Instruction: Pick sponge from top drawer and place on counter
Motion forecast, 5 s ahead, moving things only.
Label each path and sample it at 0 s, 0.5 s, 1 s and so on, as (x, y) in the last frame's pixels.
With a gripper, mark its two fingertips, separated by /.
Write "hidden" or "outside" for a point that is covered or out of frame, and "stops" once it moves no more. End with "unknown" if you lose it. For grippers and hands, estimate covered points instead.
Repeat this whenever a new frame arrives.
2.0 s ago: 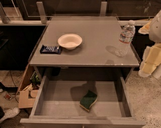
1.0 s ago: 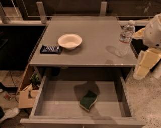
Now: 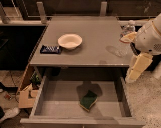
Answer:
robot gripper: (129, 81)/(122, 40) (124, 85)/(115, 43) (122, 90)/(114, 48) (121, 103)/(117, 60) (118, 102)/(112, 60) (115, 102)/(105, 59) (112, 103)/(101, 61) (111, 107)/(102, 66) (110, 107)/(102, 67) (109, 107)/(103, 68) (105, 109)/(103, 72)

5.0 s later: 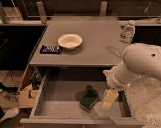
robot gripper: (105, 109)/(103, 72) (101, 109)/(101, 73) (96, 108)/(100, 74) (93, 108)/(98, 76) (91, 110)/(96, 79) (89, 111)/(94, 82) (87, 111)/(92, 83) (86, 111)/(91, 84) (85, 111)/(91, 85) (84, 111)/(90, 87) (85, 112)/(90, 88)

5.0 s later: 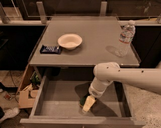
green and yellow sponge: (88, 101) (88, 100) (89, 99) (89, 99) (89, 99) (91, 99) (94, 97) (97, 93) (99, 89) (100, 88) (103, 83)
robot gripper: (85, 112)/(90, 88) (85, 109)/(90, 92) (87, 107)/(89, 95) (87, 106)/(89, 95) (89, 106)/(90, 96) (91, 107)/(92, 96) (94, 105)/(96, 93) (96, 102)/(98, 90) (98, 98)/(100, 86) (99, 97)/(101, 84) (102, 92)/(104, 80)

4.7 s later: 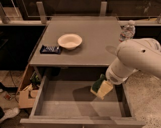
green and yellow sponge: (101, 87) (105, 81) (107, 77) (108, 73) (108, 67) (106, 64) (100, 60) (96, 56) (97, 56) (97, 53) (98, 51)
robot gripper: (100, 96)/(102, 83) (103, 90)/(106, 78) (105, 86)/(108, 74) (107, 83)/(109, 70) (106, 77)/(109, 64) (104, 74)/(106, 62) (98, 69)/(101, 57) (94, 65)/(96, 54) (95, 64)/(97, 54) (95, 60)/(98, 50) (96, 58)/(98, 48)

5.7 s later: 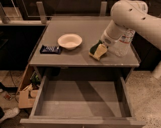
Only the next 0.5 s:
robot gripper: (96, 58)/(99, 46) (95, 60)/(101, 41)

